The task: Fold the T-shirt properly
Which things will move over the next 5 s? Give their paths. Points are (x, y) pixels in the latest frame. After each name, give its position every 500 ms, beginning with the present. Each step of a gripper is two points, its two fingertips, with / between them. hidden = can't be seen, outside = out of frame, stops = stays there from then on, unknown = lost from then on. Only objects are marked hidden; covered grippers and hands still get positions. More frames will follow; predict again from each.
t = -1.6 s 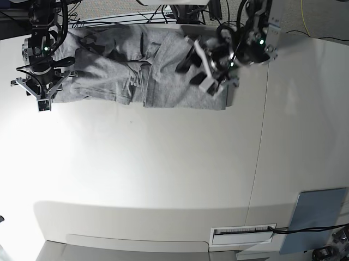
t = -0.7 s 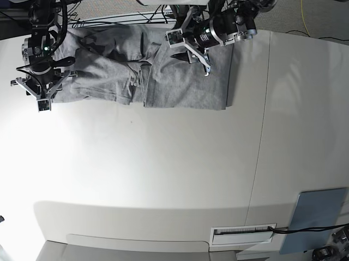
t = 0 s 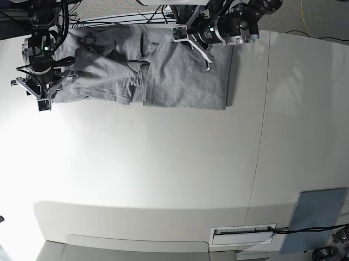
robot's left gripper: (176, 42)/(175, 39) (168, 59)/(164, 54) (181, 80)/(169, 64) (227, 85)/(215, 71) (238, 78)/(225, 65) (216, 83)/(203, 70) stops
robot's right gripper: (54, 92)/(45, 93) (54, 91)/(45, 92) (54, 90)/(45, 92) (54, 91)/(45, 92) (54, 91)/(45, 92) (48, 70)/(39, 71) (40, 65)/(32, 66) (48, 65)/(31, 65) (60, 64)/(47, 61) (81, 69)/(67, 68) (84, 61)/(76, 61)

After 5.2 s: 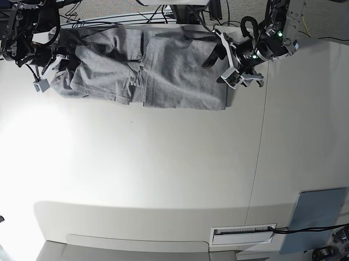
grey T-shirt: (142, 68) (118, 71) (143, 72) (164, 72) (172, 70) (175, 68) (178, 67) (180, 65) (181, 65) (182, 68) (185, 85)
robot's left gripper: (216, 82)/(204, 69) (217, 82)/(204, 69) (217, 81)/(204, 68) (217, 81)/(204, 68) (223, 81)/(209, 69) (227, 76)/(214, 65) (232, 82)/(219, 72) (262, 101)/(247, 94) (234, 93)/(230, 89) (195, 52)/(194, 51) (207, 79)/(207, 78)
robot's right gripper: (81, 59)/(79, 59) (56, 71)/(55, 71) (125, 89)/(122, 90) (176, 72)/(174, 74) (179, 67)/(176, 69) (179, 58)/(177, 60) (209, 46)/(202, 55) (227, 45)/(219, 58) (171, 86)/(170, 87) (163, 98)/(162, 98) (153, 101)/(152, 101)

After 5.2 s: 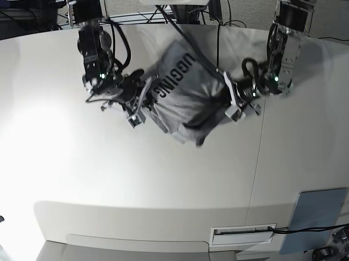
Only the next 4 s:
robot's left gripper: (217, 104)/(216, 104) (225, 116)/(224, 115) (247, 100)/(246, 99) (233, 121)/(232, 121) (242, 127)/(242, 127) (284, 80)/(284, 80) outside outside (232, 5)/(231, 5)
robot's right gripper: (147, 98)/(147, 98) (142, 91)/(142, 91) (144, 84)/(143, 84) (160, 66)/(160, 67) (141, 74)/(141, 75) (79, 47)/(79, 47) outside outside outside

